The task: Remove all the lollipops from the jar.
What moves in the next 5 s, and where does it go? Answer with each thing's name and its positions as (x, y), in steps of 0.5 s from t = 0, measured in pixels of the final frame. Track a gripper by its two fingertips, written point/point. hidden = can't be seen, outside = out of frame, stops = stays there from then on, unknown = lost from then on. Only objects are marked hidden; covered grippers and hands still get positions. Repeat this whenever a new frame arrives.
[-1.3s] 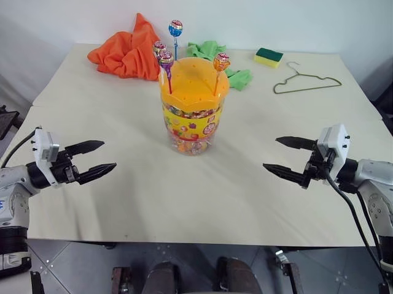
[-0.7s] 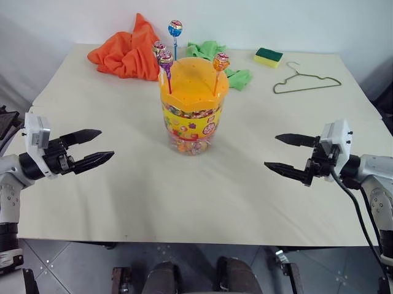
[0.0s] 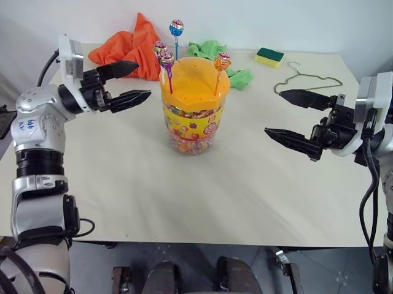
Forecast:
white lollipop: (160, 58) (146, 40) (132, 23) (108, 17) (95, 67) (83, 118) (75, 148) (76, 147) hidden hidden (75, 148)
purple lollipop: (167, 67) (165, 66) (163, 65) (161, 64) (164, 63) (166, 63) (167, 62) (170, 62) (171, 60) (172, 51) (120, 66)
blue lollipop: (176, 36) (175, 35) (175, 34) (175, 33) (177, 33) (179, 33) (181, 32) (183, 32) stops
left gripper: (139, 65)/(151, 92) (134, 47)/(143, 65) (129, 29)/(135, 39) (112, 27)/(115, 29) (102, 61)/(106, 64) (92, 96)/(96, 99) (102, 88)/(122, 99) (146, 75)/(155, 100) (167, 67)/(172, 82) (178, 55)/(182, 58) (125, 69)/(127, 72)
right gripper: (279, 93)/(264, 129) (281, 92)/(265, 129) (283, 91)/(266, 128) (284, 92)/(268, 130) (278, 95)/(265, 131) (272, 97)/(261, 133) (272, 97)/(261, 133) (284, 95)/(270, 131) (292, 94)/(275, 129) (297, 92)/(278, 128) (291, 90)/(274, 126)

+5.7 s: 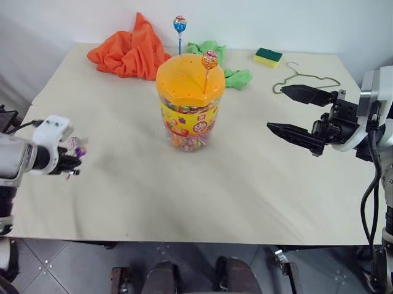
white lollipop: (72, 149) (74, 148) (76, 147) (81, 145) hidden hidden hidden (75, 146) (72, 148) (72, 148) (68, 150)
purple lollipop: (77, 159) (63, 182) (65, 182) (67, 175) (61, 178) hidden hidden (62, 178) (59, 180) (57, 180) (54, 182)
blue lollipop: (180, 31) (182, 31) (184, 31) (192, 30) (189, 29) (188, 29) (162, 2) (117, 94) (100, 136) stops
orange lollipop: (208, 67) (211, 67) (213, 67) (221, 67) (219, 67) (218, 67) (213, 67) (215, 66) (212, 65) (211, 65) (206, 65)
left gripper: (80, 160)/(82, 162) (72, 183)/(74, 186) (86, 126)/(97, 132) (126, 32)/(152, 51) (179, 29)/(201, 43) (191, 34)/(194, 37) outside (109, 113)/(112, 116) (105, 136)/(108, 139) (99, 117)/(105, 122) (107, 94)/(113, 118)
right gripper: (280, 89)/(266, 124) (276, 90)/(263, 125) (274, 87)/(262, 123) (281, 88)/(268, 123) (324, 97)/(301, 127) (339, 96)/(311, 126) (333, 86)/(306, 118) (305, 84)/(286, 116) (298, 81)/(281, 114) (296, 82)/(279, 115) (249, 68)/(232, 98)

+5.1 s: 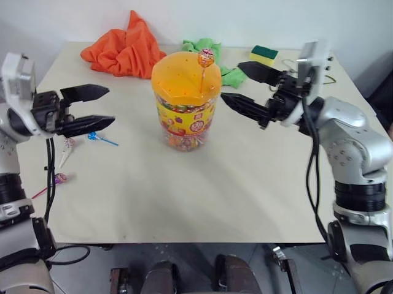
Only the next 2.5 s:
orange lollipop: (205, 66) (203, 66) (216, 34) (248, 49) (284, 111) (308, 148)
left gripper: (109, 90)/(115, 119) (105, 106)/(107, 141) (107, 103)/(109, 139) (111, 107)/(110, 144) (114, 120)/(111, 155) (119, 132)/(115, 167)
right gripper: (238, 64)/(220, 94) (202, 70)/(181, 91) (200, 30)/(196, 39) (233, 44)/(230, 48) (272, 108)/(269, 111) (315, 158)/(299, 163)

